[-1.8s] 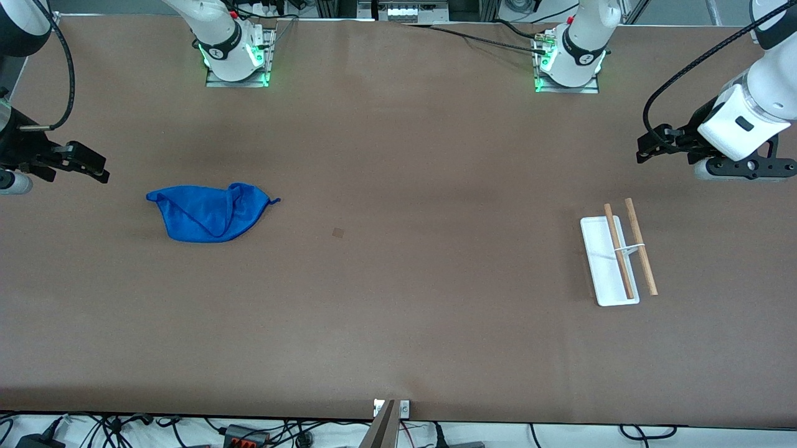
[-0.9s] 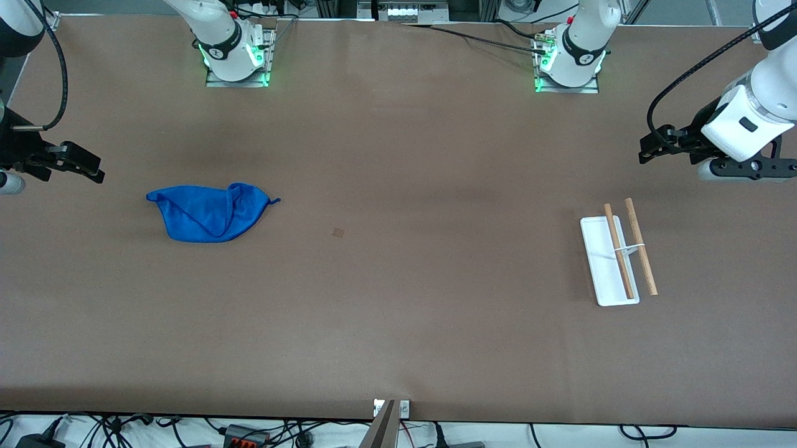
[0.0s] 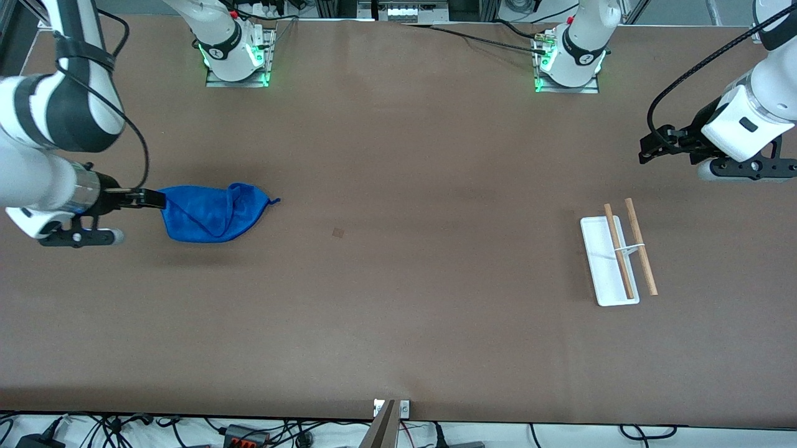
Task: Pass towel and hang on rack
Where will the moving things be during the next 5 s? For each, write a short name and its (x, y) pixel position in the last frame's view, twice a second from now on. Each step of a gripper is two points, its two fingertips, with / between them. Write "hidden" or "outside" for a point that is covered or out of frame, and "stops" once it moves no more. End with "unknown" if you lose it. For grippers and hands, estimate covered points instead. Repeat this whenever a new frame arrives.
blue towel: (210, 212) (210, 212) (210, 212) (210, 212) (210, 212) (213, 212) (226, 210) (297, 214) (376, 215) (462, 217) (451, 219)
robot's left gripper: (642, 159)/(689, 160) (642, 159)/(689, 160) (642, 159)/(689, 160) (642, 159)/(689, 160) (642, 159)/(689, 160) (642, 159)/(689, 160) (642, 159)/(689, 160) (643, 159)/(689, 159) (642, 167)/(687, 167) (626, 172)/(670, 180) (600, 176)/(631, 199)
robot's right gripper: (119, 204)/(160, 204) (168, 201)/(207, 199) (198, 199)/(229, 199) (211, 196)/(238, 198) (220, 190)/(239, 192) (235, 189)/(236, 190) (229, 187)/(229, 187) (267, 180)/(268, 180) (362, 184)/(363, 184) (464, 177)/(465, 177) (475, 177)/(476, 177)

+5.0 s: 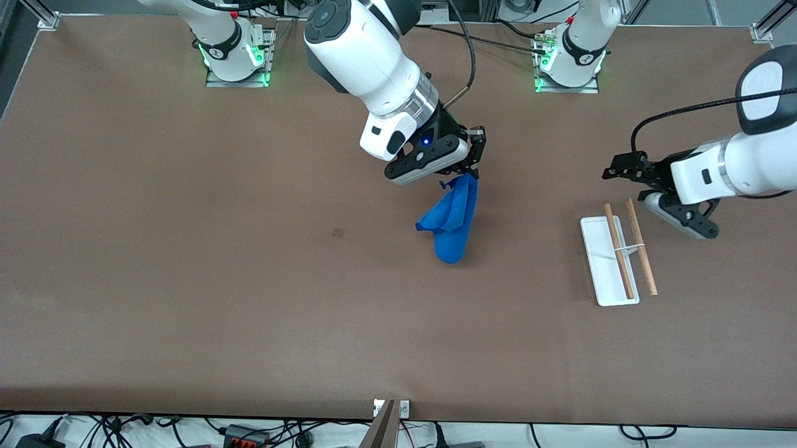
blue towel: (451, 219) (455, 218) (460, 217) (464, 216) (463, 215) (461, 215) (459, 216) (468, 219) (514, 233) (559, 247) (579, 246)
robot's left gripper: (603, 175)/(635, 197) (564, 193)/(577, 230) (515, 199)/(518, 237) (493, 211)/(492, 248) (487, 221)/(485, 258) (464, 223)/(461, 256) (455, 236)/(454, 247) (465, 249)/(465, 250) (517, 246)/(517, 248) (582, 234)/(582, 235) (604, 222)/(605, 223)
robot's right gripper: (474, 178)/(475, 177) (477, 178)/(478, 177) (478, 180)/(479, 180) (478, 180)/(479, 180) (478, 180)/(479, 180) (478, 180)/(479, 179) (479, 179)/(480, 179) (478, 180)/(480, 179) (430, 207)/(461, 197) (291, 224)/(337, 226) (214, 238)/(260, 245)

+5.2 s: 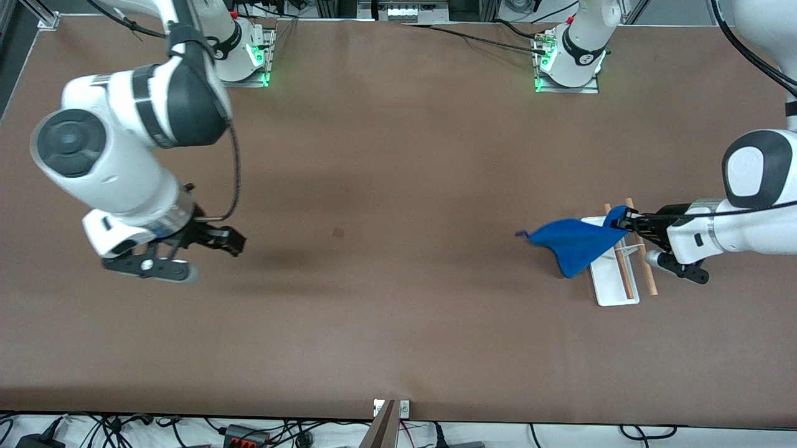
blue towel: (577, 241) (614, 252) stops
robot's left gripper: (613, 225)/(613, 225) (653, 234)/(654, 235) (673, 239)/(674, 239) (675, 248)/(676, 248) (666, 246)/(675, 252) (669, 239)/(694, 257) (685, 223)/(711, 244) (693, 210)/(719, 234) (682, 201)/(713, 227) (648, 204)/(692, 216) (674, 169)/(727, 171)
robot's right gripper: (189, 244)/(235, 251) (102, 230)/(146, 238) (28, 205)/(78, 205) (29, 184)/(80, 185) (47, 164)/(96, 164) stops

